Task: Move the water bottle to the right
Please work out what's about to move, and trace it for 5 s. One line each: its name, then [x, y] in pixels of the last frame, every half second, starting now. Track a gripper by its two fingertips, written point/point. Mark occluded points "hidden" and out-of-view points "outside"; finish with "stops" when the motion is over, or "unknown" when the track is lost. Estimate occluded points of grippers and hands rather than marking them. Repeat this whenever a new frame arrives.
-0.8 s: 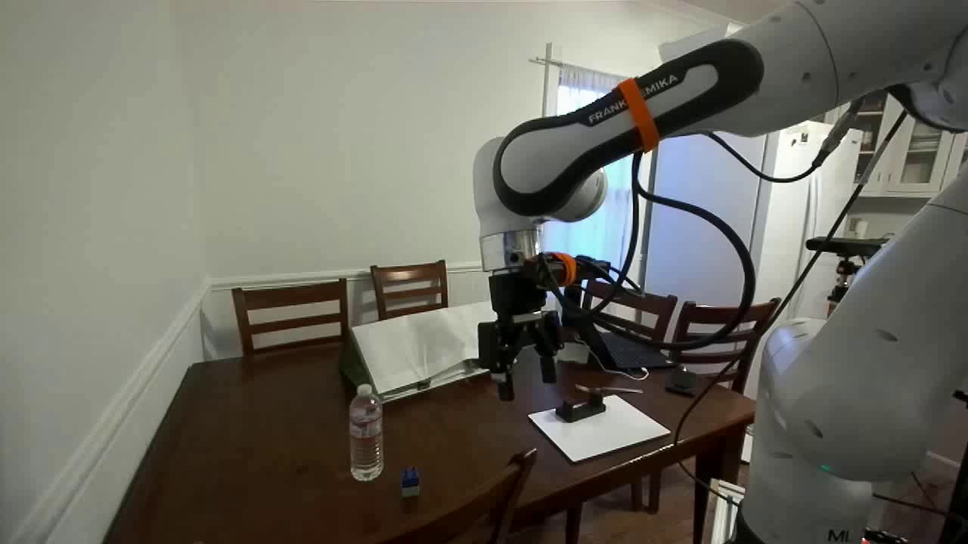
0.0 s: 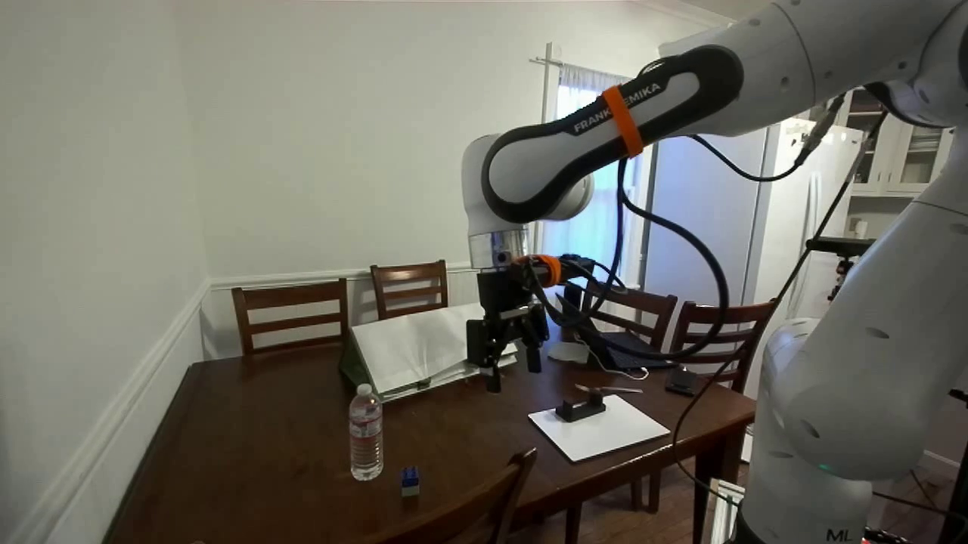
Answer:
clear water bottle: [366, 435] [366, 435] [366, 435] [366, 435] [366, 435] [366, 435] [368, 431] [391, 396] [429, 359] [491, 333] [531, 326]
gripper: [533, 372]/[495, 390] [461, 363]/[419, 381] [411, 365]/[367, 379] [395, 374]/[351, 386] [390, 379]/[348, 390] [378, 388]/[354, 394] [369, 392]/[354, 396] [374, 362]/[359, 365] [439, 317]/[424, 317] [509, 292]/[496, 290] [549, 293]/[537, 290]

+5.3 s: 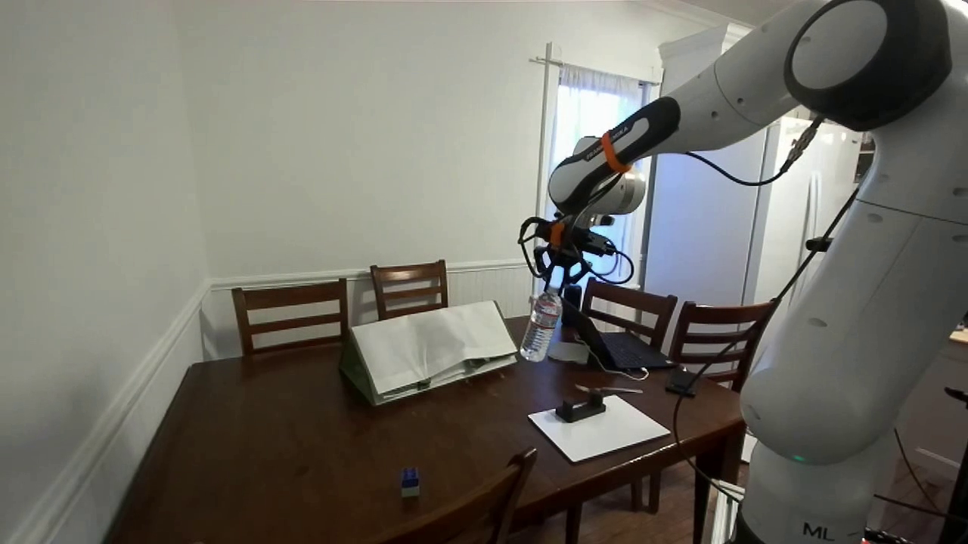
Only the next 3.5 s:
clear water bottle: [541, 325] [541, 331] [546, 343] [550, 356] [548, 366] stops
gripper: [559, 294]/[547, 290] [558, 299]/[546, 295] [559, 310]/[549, 306] [563, 326]/[553, 323] [558, 337]/[549, 334] [559, 336]/[544, 330] [572, 321]/[539, 320] [584, 307]/[548, 313]

